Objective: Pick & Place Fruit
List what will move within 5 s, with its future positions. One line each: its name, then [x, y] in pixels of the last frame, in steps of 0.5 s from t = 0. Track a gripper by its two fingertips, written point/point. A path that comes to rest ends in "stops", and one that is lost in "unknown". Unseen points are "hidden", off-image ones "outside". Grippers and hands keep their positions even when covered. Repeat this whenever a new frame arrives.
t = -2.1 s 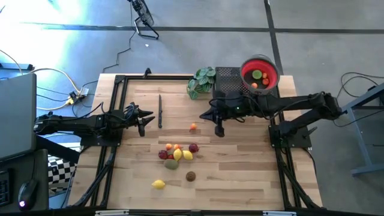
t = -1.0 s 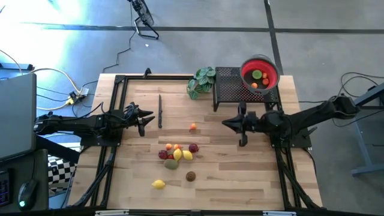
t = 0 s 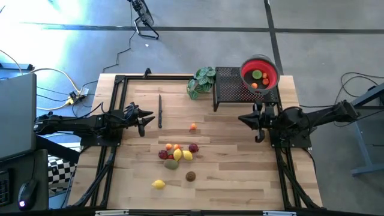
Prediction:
robot's left gripper: [153, 113]/[155, 117] [153, 113]/[155, 117] [153, 113]/[155, 117] [153, 113]/[155, 117] [153, 113]/[155, 117] [153, 112]/[155, 116] [154, 110]/[156, 114] [156, 115]/[158, 119] [164, 115]/[166, 119] stops
robot's right gripper: [238, 117]/[238, 117] [237, 118]/[237, 118] [237, 118]/[237, 118] [237, 119]/[237, 118] [237, 119]/[237, 118] [236, 123]/[236, 123] [234, 124]/[234, 124] stops

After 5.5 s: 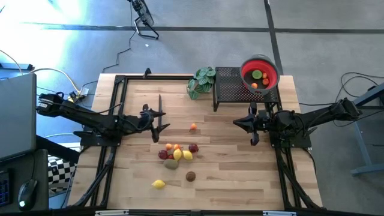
robot's left gripper: [167, 114]/[170, 124] [168, 117]/[172, 127] [176, 118]/[180, 127] [185, 117]/[189, 127] [189, 118]/[193, 128] [190, 116]/[194, 125] [190, 118]/[194, 128] [192, 119]/[195, 129] stops

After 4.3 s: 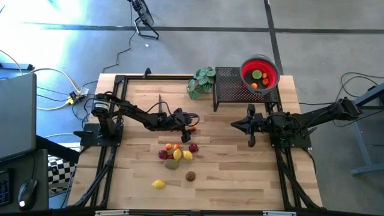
small orange-red fruit: [193, 127] [193, 127] [193, 127] [193, 127] [193, 127] [193, 126] [193, 125] [193, 125] [193, 125] [195, 122] [213, 111]
robot's left gripper: [192, 120]/[195, 130] [192, 122]/[195, 131] [192, 122]/[196, 131] [192, 122]/[196, 131] [192, 122]/[196, 131] [192, 122]/[195, 131] [193, 123]/[195, 130] [193, 124]/[195, 129] [193, 124]/[195, 129] [196, 120]/[198, 125] [213, 112]/[214, 117]

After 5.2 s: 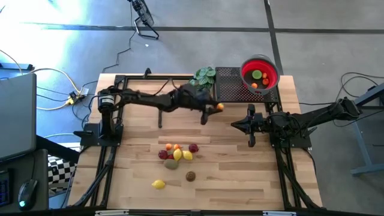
small orange-red fruit: [220, 107] [227, 103] stops
robot's left gripper: [223, 105]/[223, 110] [231, 102]/[229, 108] [231, 102]/[229, 109] [231, 103]/[228, 110] stops
robot's right gripper: [231, 124]/[231, 124] [232, 117]/[232, 117] [226, 116]/[227, 108] [222, 113]/[222, 106] [217, 113]/[218, 106] [217, 114]/[217, 107] [217, 114]/[217, 108] [216, 114]/[217, 110] stops

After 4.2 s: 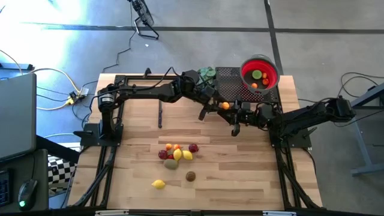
small orange-red fruit: [225, 106] [225, 105] [224, 105] [224, 104] [224, 105] [225, 104] [228, 101] [244, 90] [259, 79] [263, 75] [261, 70]
robot's left gripper: [229, 104]/[226, 110] [229, 104]/[226, 110] [229, 103]/[227, 110] [230, 100]/[227, 110] [231, 100]/[227, 112] [231, 100]/[227, 112] [230, 100]/[226, 112] [224, 93]/[220, 106] [221, 91]/[217, 104] stops
robot's right gripper: [217, 112]/[217, 110] [217, 112]/[217, 111] [217, 112]/[217, 111] [217, 112]/[217, 112] [217, 111]/[217, 111] [218, 110]/[218, 110] [218, 108]/[218, 108] [227, 100]/[227, 100] [248, 82]/[248, 82] [255, 78]/[256, 78] [258, 67]/[258, 67]

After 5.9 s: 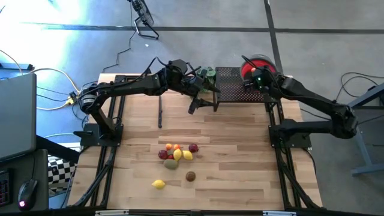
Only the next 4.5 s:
small orange-red fruit: [254, 71] [250, 78] stops
robot's left gripper: [220, 92]/[216, 105] [220, 93]/[216, 105] [219, 89]/[217, 102] [217, 87]/[217, 98] [213, 100]/[213, 102] [192, 106]/[192, 106] [179, 114]/[179, 114] [179, 124]/[179, 125] [180, 128]/[180, 128] [180, 128]/[180, 128]
robot's right gripper: [253, 78]/[253, 78] [251, 79]/[256, 78] [249, 80]/[253, 78] [246, 91]/[246, 91] [240, 105]/[240, 105] [234, 115]/[234, 115] [231, 122]/[231, 122] [230, 124]/[230, 124] [227, 126]/[227, 126] [227, 126]/[227, 126]

